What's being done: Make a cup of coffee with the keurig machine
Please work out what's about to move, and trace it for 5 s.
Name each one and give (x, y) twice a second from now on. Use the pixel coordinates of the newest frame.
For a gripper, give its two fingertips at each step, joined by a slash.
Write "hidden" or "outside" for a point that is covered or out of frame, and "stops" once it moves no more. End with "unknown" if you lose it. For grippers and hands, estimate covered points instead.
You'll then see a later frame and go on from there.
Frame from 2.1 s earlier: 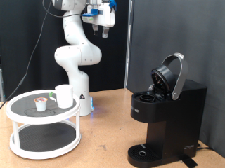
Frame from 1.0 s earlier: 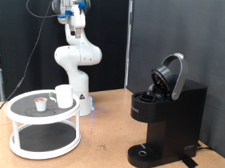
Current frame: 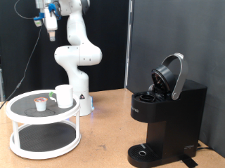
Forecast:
gripper: (51, 38)/(52, 40) (43, 38)/(44, 40) (42, 41)/(43, 43) (44, 55)/(46, 58) (41, 70)/(44, 73) (41, 80)/(42, 84) (40, 87)/(41, 92) (41, 93)/(42, 99) (41, 96)/(42, 102) (40, 98)/(41, 104) (39, 100)/(40, 106)

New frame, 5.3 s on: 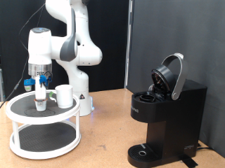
white coffee pod with orange rim: (41, 104) (41, 96) (41, 87) (38, 71) (37, 64) (52, 65) (66, 64) (88, 56) (99, 52) (111, 52) (124, 54)
gripper: (39, 101)/(40, 105) (40, 98)/(40, 102) (39, 86)/(40, 88) (37, 70)/(37, 72) (36, 62)/(35, 63) (50, 63)/(49, 64) (62, 64)/(61, 65) (85, 54)/(86, 54) (93, 53)/(94, 53) (108, 52)/(111, 52) (124, 54)/(128, 54)

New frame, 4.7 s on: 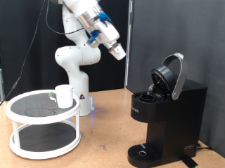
white coffee pod with orange rim: (118, 52) (127, 56) (137, 61) (142, 68) (142, 77) (144, 85) (146, 92) (147, 99) stops
gripper: (114, 52)/(118, 52) (129, 55)/(134, 55) (134, 56)/(138, 57) (140, 70)/(145, 71) (140, 77)/(145, 79) (138, 87)/(143, 89) (141, 92)/(146, 94) (142, 93)/(147, 96) (141, 89)/(151, 93) (143, 82)/(152, 85) (145, 63)/(153, 63)

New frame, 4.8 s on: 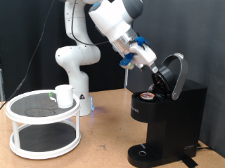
black Keurig lid with silver handle: (168, 76) (168, 76) (168, 76) (168, 76) (168, 76) (168, 76) (168, 76) (168, 76) (168, 76) (166, 77) (161, 79)
gripper: (145, 71)/(154, 72) (144, 54)/(152, 52) (146, 50)/(155, 48) (164, 44)/(175, 43) (180, 44)/(192, 42) (194, 45)/(208, 43) (199, 50)/(212, 50) (196, 53)/(199, 53) (186, 57)/(186, 57) (177, 57)/(177, 57) (166, 64)/(166, 64)

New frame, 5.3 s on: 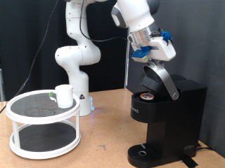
black Keurig lid with silver handle: (159, 81) (158, 83) (157, 84) (155, 87) (155, 89) (154, 91) stops
gripper: (160, 68)/(160, 68) (155, 69)/(155, 69) (151, 71)/(151, 71) (145, 75)/(145, 75) (142, 78)/(142, 78) (139, 85)/(139, 85) (139, 86)/(139, 86) (138, 83)/(138, 83) (140, 70)/(140, 70) (136, 71)/(136, 71) (126, 66)/(126, 66)

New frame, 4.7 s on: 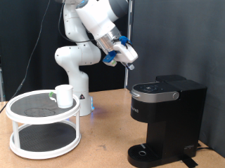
gripper: (131, 69)/(131, 69) (126, 66)/(126, 66) (109, 61)/(109, 61) (99, 58)/(99, 58) (86, 56)/(86, 56) (78, 55)/(78, 55) (67, 57)/(67, 57) (53, 54)/(53, 54) (49, 58)/(49, 58) (49, 63)/(49, 63) (47, 73)/(48, 73)

